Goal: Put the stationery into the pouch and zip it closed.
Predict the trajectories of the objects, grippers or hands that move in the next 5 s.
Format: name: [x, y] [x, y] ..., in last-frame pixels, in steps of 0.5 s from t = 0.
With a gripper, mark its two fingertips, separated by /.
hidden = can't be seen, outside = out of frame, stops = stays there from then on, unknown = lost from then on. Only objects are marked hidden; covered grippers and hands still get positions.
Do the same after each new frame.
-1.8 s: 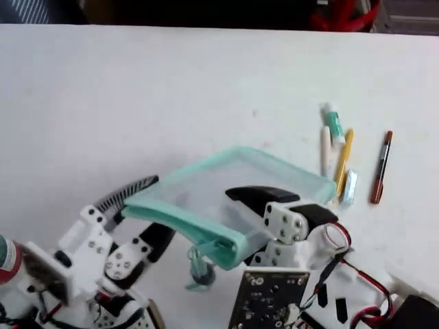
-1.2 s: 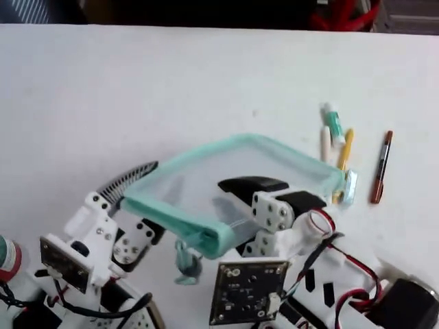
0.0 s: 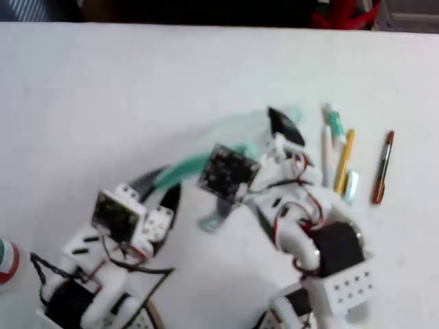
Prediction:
translucent mint zipper pouch: [231, 151] [225, 146] [225, 139] [228, 142] [231, 145] [229, 143] [228, 145] [232, 153] [235, 160] [236, 164] [215, 152]
left gripper: [169, 166]/[182, 176] [167, 166]/[183, 169] [167, 165]/[184, 169] [173, 167]/[189, 169] [178, 169]/[195, 170] [182, 167]/[194, 169] [186, 167]/[199, 172] [191, 169]/[209, 180] [195, 171]/[220, 188] [201, 171]/[231, 188] [176, 166]/[200, 160]
right gripper: [258, 130]/[268, 106] [258, 132]/[276, 101] [293, 117]/[347, 80] [258, 143]/[309, 105] [223, 170]/[272, 130] [217, 159]/[253, 133] [218, 154]/[244, 138] [228, 157]/[252, 144] [239, 160]/[259, 150] [241, 164]/[260, 155] [233, 150]/[246, 135]

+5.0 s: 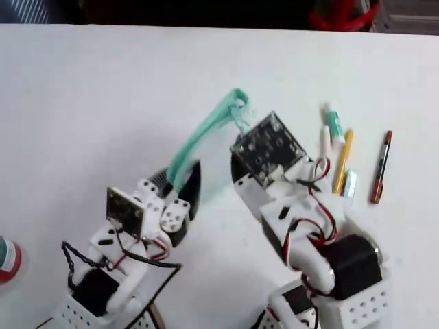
translucent mint zipper pouch: [215, 152] [213, 162] [228, 151] [237, 142] [247, 139] [248, 139] [247, 144] [240, 157] [237, 170] [238, 168] [217, 154]
left gripper: [176, 166]/[200, 160] [171, 175]/[195, 172] [191, 150]/[212, 148] [205, 144]/[224, 143] [216, 149]/[235, 156] [215, 141]/[238, 146] [212, 141]/[237, 144] [205, 153]/[229, 154] [203, 166]/[225, 166] [206, 170]/[230, 170] [186, 153]/[211, 149]
right gripper: [233, 150]/[246, 135] [235, 149]/[250, 138] [246, 133]/[261, 124] [250, 126]/[263, 117] [256, 124]/[267, 117] [256, 127]/[267, 119] [254, 131]/[265, 123] [250, 139]/[261, 131] [244, 154]/[255, 146] [256, 175]/[280, 157] [275, 160]/[333, 127]

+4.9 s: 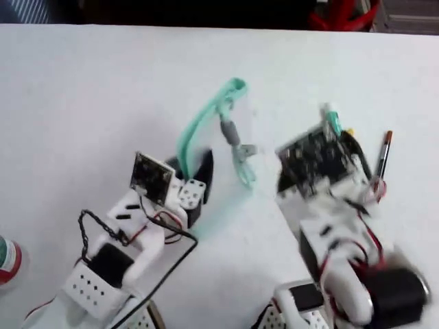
translucent mint zipper pouch: [216, 155] [219, 149] [222, 145] [225, 140] [228, 138] [227, 139] [221, 139] [216, 140] [211, 140] [209, 142] [209, 143]
left gripper: [185, 154]/[211, 149] [191, 152]/[212, 150] [196, 151]/[214, 151] [198, 151]/[217, 150] [198, 151]/[217, 149] [198, 153]/[220, 153] [198, 155]/[224, 159] [193, 154]/[217, 156] [187, 153]/[210, 153] [184, 153]/[207, 149] [182, 152]/[207, 147]
right gripper: [282, 166]/[344, 130] [245, 139]/[288, 113] [217, 117]/[245, 99] [232, 108]/[256, 98] [245, 103]/[264, 98] [248, 101]/[262, 99] [238, 105]/[251, 101] [227, 114]/[240, 108] [217, 123]/[230, 116] [220, 124]/[235, 116] [230, 116]/[244, 108]

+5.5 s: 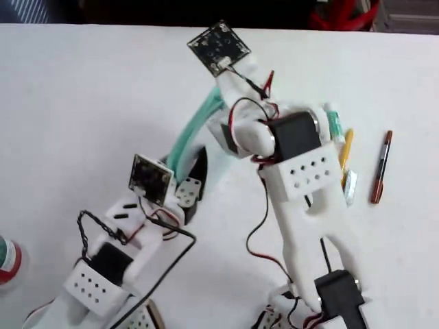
right gripper: [217, 113]/[226, 106] [206, 137]/[214, 130] [198, 158]/[206, 150] [194, 172]/[201, 164] [189, 179]/[196, 170] [183, 185]/[190, 175] [179, 191]/[187, 180] [177, 193]/[185, 180] [188, 162]/[200, 150] [199, 132]/[215, 120] [209, 110]/[228, 98]

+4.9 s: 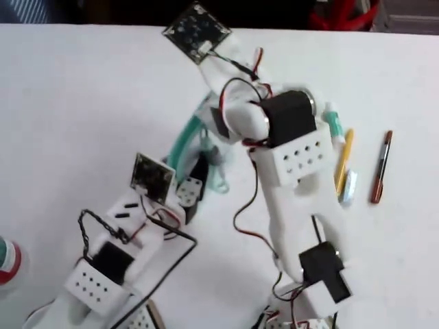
translucent mint zipper pouch: [204, 139] [211, 139] [217, 147] [214, 147] [212, 145] [206, 137] [207, 138] [217, 147] [230, 159] stops
green and white glue stick: [334, 125] [334, 125] [334, 125] [334, 125] [334, 125] [334, 125] hidden [332, 125] [335, 125] [338, 125] [346, 121]
left gripper: [178, 154]/[203, 151] [190, 148]/[219, 157] [206, 147]/[222, 167] [204, 147]/[218, 168] [202, 148]/[213, 168] [189, 147]/[205, 158] [189, 146]/[205, 157] [197, 152]/[214, 164] [207, 161]/[225, 174] stops
right gripper: [208, 108]/[227, 97] [215, 119]/[234, 104] [222, 140]/[244, 109] [218, 141]/[241, 109] [216, 141]/[241, 108] [231, 138]/[283, 80] [322, 104]/[371, 94] [332, 114]/[362, 114] [328, 117]/[351, 117] [330, 120]/[346, 120] [338, 113]/[352, 113]

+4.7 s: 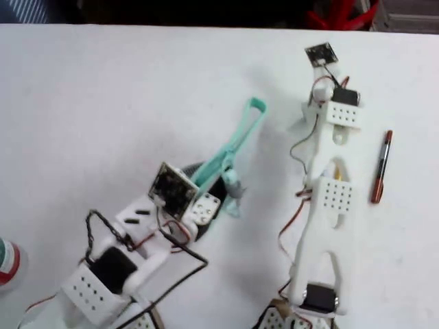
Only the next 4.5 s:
green and white glue stick: [338, 125] [350, 119] [317, 106] [283, 92] [256, 81] [254, 79] [248, 79] [246, 108] [239, 132] hidden
left gripper: [206, 162]/[224, 174] [206, 162]/[224, 175] [209, 164]/[225, 177] [212, 165]/[227, 179] [213, 165]/[228, 179] [207, 161]/[228, 176] [199, 158]/[225, 176] [198, 158]/[222, 177] [196, 156]/[217, 175] [191, 155]/[219, 170]
right gripper: [331, 121]/[345, 121] [344, 108]/[357, 108] [306, 90]/[324, 88] [269, 73]/[290, 68] [239, 59]/[263, 53] [237, 58]/[259, 53] [232, 55]/[255, 51] [228, 85]/[252, 79] [222, 129]/[243, 114] [259, 108]/[313, 91]

